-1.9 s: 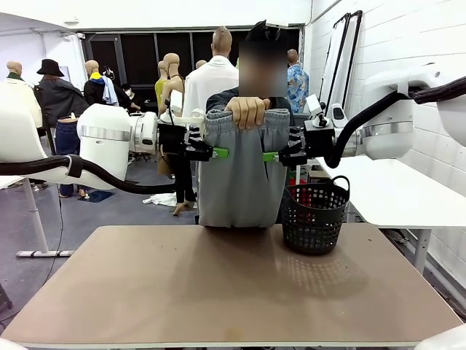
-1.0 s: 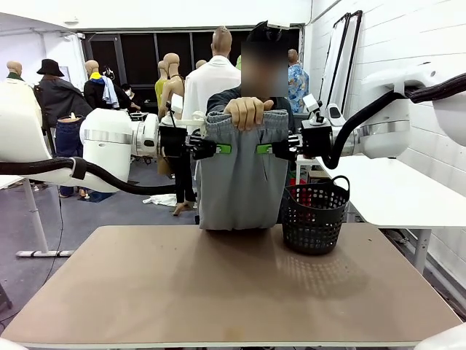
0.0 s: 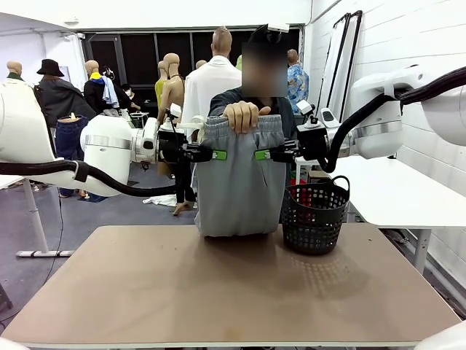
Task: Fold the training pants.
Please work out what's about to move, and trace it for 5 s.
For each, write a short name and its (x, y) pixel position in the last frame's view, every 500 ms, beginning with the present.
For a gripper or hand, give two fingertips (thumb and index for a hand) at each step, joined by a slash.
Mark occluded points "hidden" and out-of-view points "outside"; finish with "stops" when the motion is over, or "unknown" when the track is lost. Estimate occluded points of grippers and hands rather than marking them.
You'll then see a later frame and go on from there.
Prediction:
hand on the left: (270, 109)/(254, 126) (257, 111)/(244, 119) (241, 116)/(230, 113) outside outside (203, 216)/(199, 222) outside outside outside outside outside

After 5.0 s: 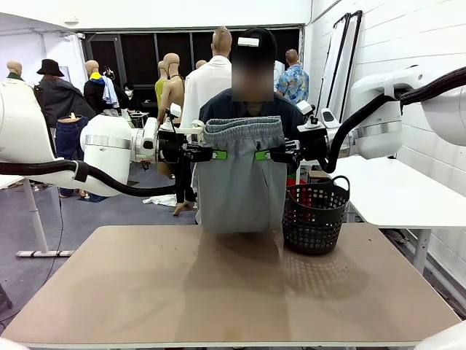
gray training pants: (242, 175) (242, 175) (242, 174) (242, 175) (242, 176) (242, 178) (242, 179) (242, 183) (241, 185) (241, 190) (241, 194)

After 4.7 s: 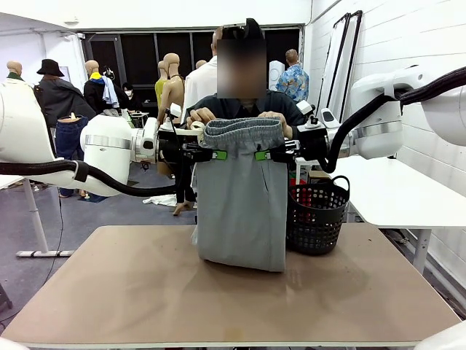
hand on the left: (208, 125)/(214, 121) (205, 122)/(212, 122) (203, 119)/(211, 122) (204, 118)/(211, 122) (204, 118)/(211, 123) (205, 118)/(212, 123) (217, 118)/(220, 123) (241, 117)/(238, 133) (244, 117)/(240, 128) (249, 110)/(247, 124) (253, 109)/(248, 134)
hand on the right: (265, 125)/(258, 120) (259, 121)/(256, 123) (254, 118)/(254, 127) (248, 115)/(256, 133) (248, 127)/(252, 138) (249, 125)/(257, 137) (249, 115)/(259, 127) (242, 116)/(257, 128) (249, 131)/(257, 138) (251, 128)/(261, 136) (254, 123)/(265, 128)

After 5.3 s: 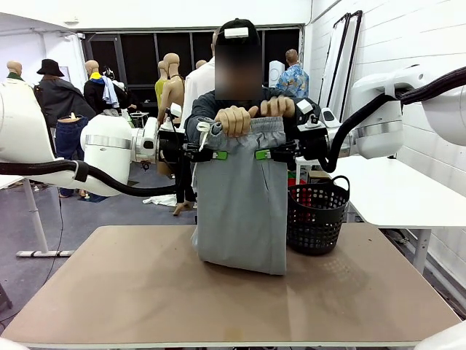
hand on the left: (257, 109)/(245, 133) (259, 109)/(245, 133) (259, 109)/(244, 133) (262, 111)/(244, 133) (259, 117)/(244, 133) (253, 122)/(245, 133) (253, 122)/(245, 133) (253, 122)/(246, 132) (256, 122)/(248, 132) stops
robot's left gripper: (227, 155)/(227, 155) (227, 155)/(227, 155) (227, 155)/(227, 155) (227, 155)/(227, 155) (227, 155)/(227, 155) (228, 157)/(227, 155) (225, 159)/(224, 154) (216, 156)/(214, 150) (208, 158)/(204, 152) (200, 156)/(197, 150) (197, 152)/(193, 145)
robot's right gripper: (256, 155)/(256, 155) (256, 155)/(256, 155) (256, 155)/(256, 155) (256, 155)/(256, 155) (256, 155)/(256, 155) (257, 155)/(257, 157) (262, 153)/(264, 158) (270, 150)/(271, 156) (281, 147)/(281, 154) (281, 150)/(282, 156) (283, 146)/(282, 151)

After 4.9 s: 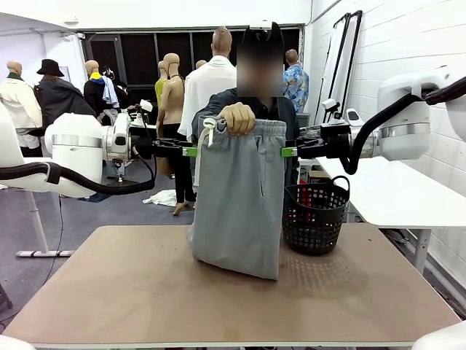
robot's left gripper: (197, 153)/(193, 146) (196, 153)/(191, 145) (198, 155)/(194, 145) (206, 156)/(204, 146) (208, 151)/(205, 141) (209, 151)/(206, 140) (214, 151)/(210, 139) (215, 151)/(212, 140) (216, 153)/(213, 142) (217, 152)/(215, 141) (222, 155)/(220, 145)
robot's right gripper: (282, 147)/(282, 152) (283, 147)/(281, 153) (282, 148)/(279, 153) (282, 148)/(279, 153) (281, 146)/(278, 151) (278, 145)/(277, 150) (279, 144)/(280, 148) (271, 147)/(273, 151) (266, 150)/(268, 154) (260, 152)/(259, 157) (259, 149)/(256, 155)

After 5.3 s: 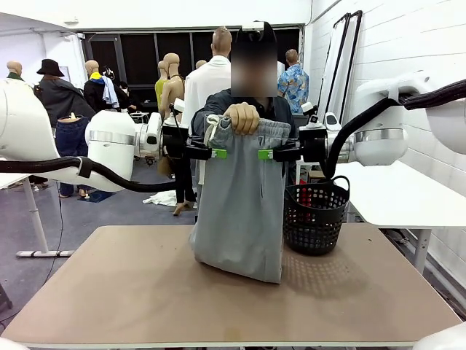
hand on the left: (261, 122)/(253, 131) (262, 120)/(253, 130) (270, 117)/(253, 130) (273, 114)/(253, 129) (273, 116)/(254, 130) (272, 115)/(256, 128) (264, 106)/(252, 112) (253, 101)/(243, 97) outside outside outside
robot's left gripper: (227, 155)/(225, 146) (231, 152)/(230, 143) stops
robot's right gripper: (261, 148)/(258, 154) (262, 144)/(260, 149) (260, 144)/(259, 147) (260, 143)/(260, 144) (260, 147)/(260, 147) stops

